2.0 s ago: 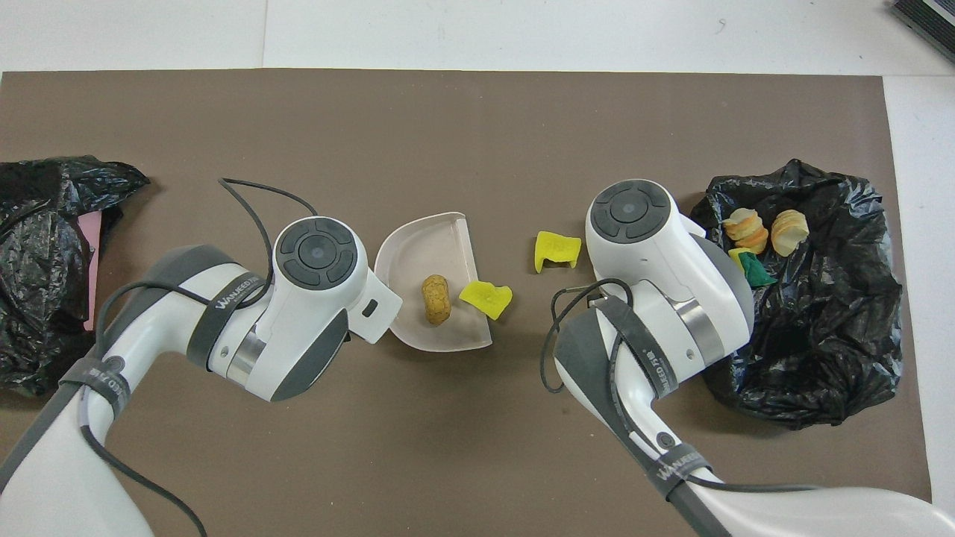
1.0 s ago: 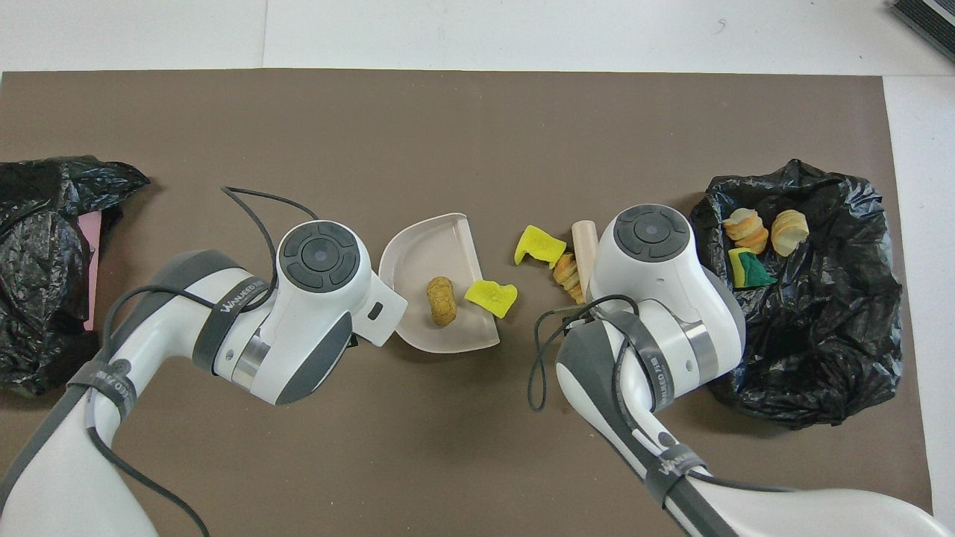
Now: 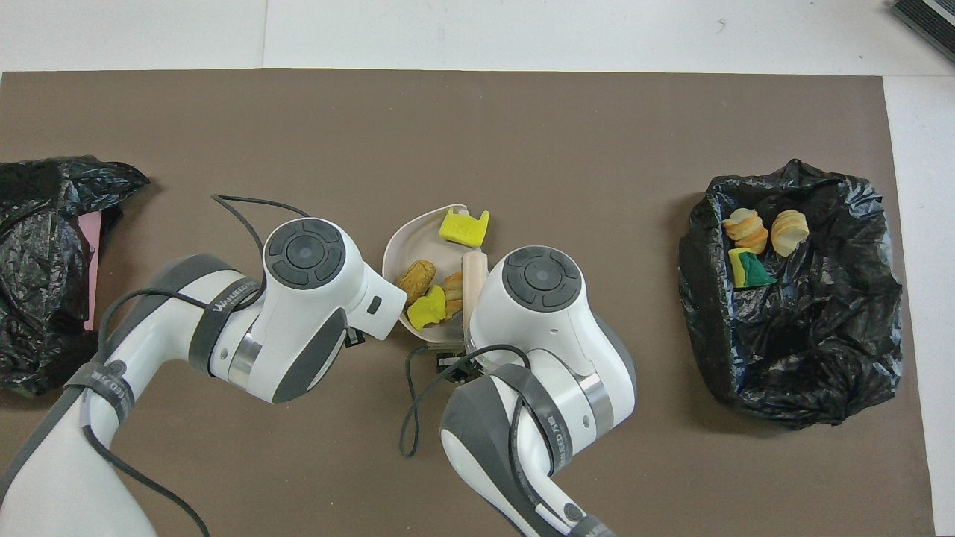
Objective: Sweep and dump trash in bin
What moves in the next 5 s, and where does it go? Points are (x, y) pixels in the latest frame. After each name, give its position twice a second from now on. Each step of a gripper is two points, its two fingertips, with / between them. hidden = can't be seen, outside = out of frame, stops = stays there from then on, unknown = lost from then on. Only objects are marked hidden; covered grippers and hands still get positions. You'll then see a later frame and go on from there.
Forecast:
beige dustpan: (424, 280) (411, 272) (385, 249) (324, 222) (223, 214) (81, 247) (0, 270) (0, 277) hidden hidden hidden
beige hand brush: (477, 325) (487, 345) (492, 380) (479, 441) (457, 481) stops
notched yellow sponge piece: (464, 227) (452, 218) (423, 196) (359, 173) (263, 169) (125, 202) (13, 228) (4, 233) (18, 222) stops
yellow sponge piece: (427, 307) (423, 299) (393, 276) (328, 252) (232, 248) (89, 282) (0, 294) hidden hidden hidden hidden
brown nugget: (415, 280) (402, 272) (374, 249) (312, 222) (218, 214) (78, 245) hidden hidden (21, 261) (21, 261) hidden
small striped croissant: (454, 292) (456, 294) (431, 274) (369, 252) (274, 250) (136, 283) (21, 304) (8, 304) (36, 303) stops
robot's left gripper: (352, 315)/(347, 298) (345, 311)/(340, 293) (313, 281)/(309, 263) (247, 240)/(245, 221) (132, 241)/(130, 221) outside outside outside outside outside outside
robot's right gripper: (485, 381)/(469, 380) (497, 402)/(480, 403) (517, 425)/(498, 425) (484, 505)/(466, 505) outside outside outside (479, 526)/(421, 522) (548, 436)/(482, 414) (718, 317)/(641, 298) (818, 280)/(732, 257)

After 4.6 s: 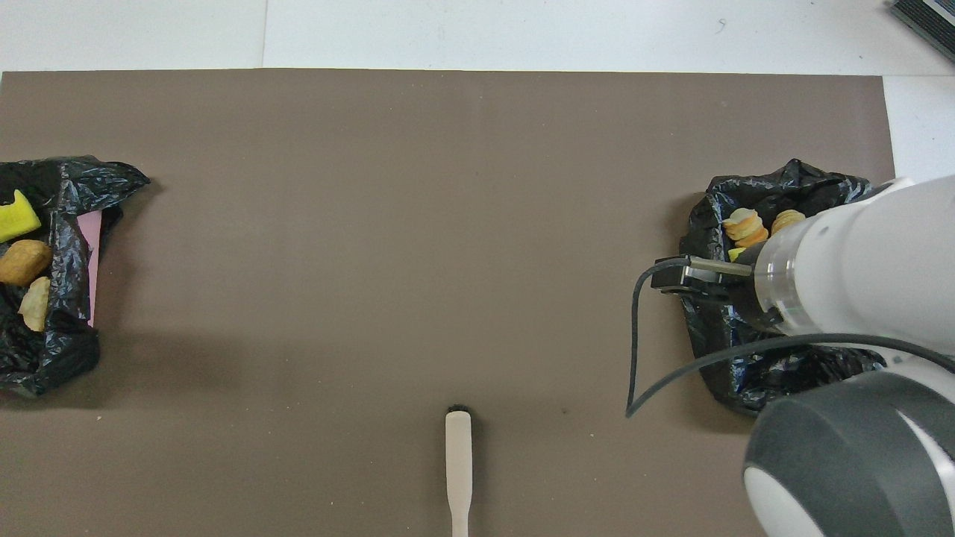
beige dustpan: hidden hidden (102, 253) (245, 246) (356, 250) (430, 271) (465, 287) stops
robot's left gripper: outside outside outside (159, 304)/(147, 287) (306, 329)/(287, 318) (412, 345)/(393, 339) (472, 360)/(445, 355) (431, 309)/(372, 310) (322, 240)/(262, 247) (212, 204)/(146, 205) (116, 212)/(40, 217)
robot's right gripper: (747, 303)/(666, 285) (839, 276)/(752, 254) (862, 267)/(774, 245) (879, 266)/(792, 242) stops

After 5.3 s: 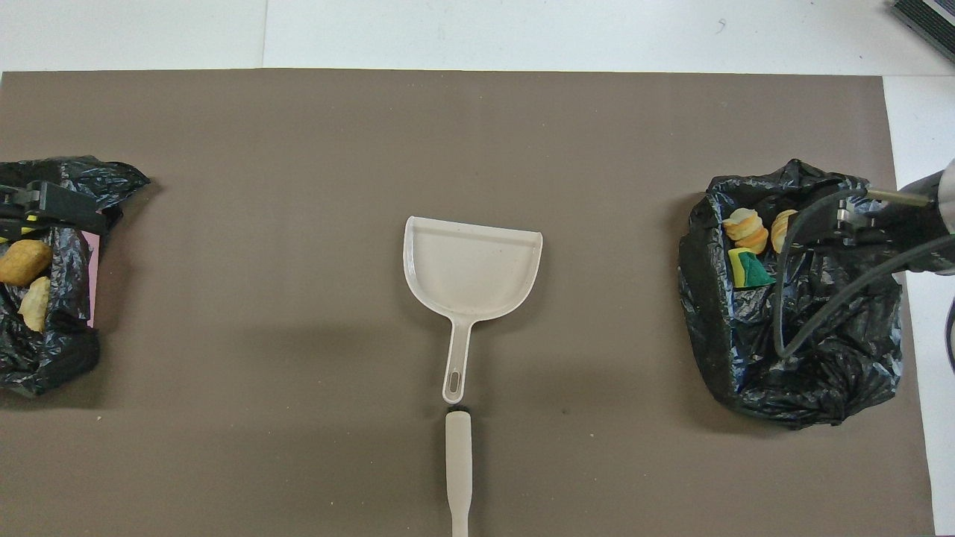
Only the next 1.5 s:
robot's left gripper: (95, 223)/(16, 228) (73, 243)/outside (67, 247)/outside (69, 248)/outside

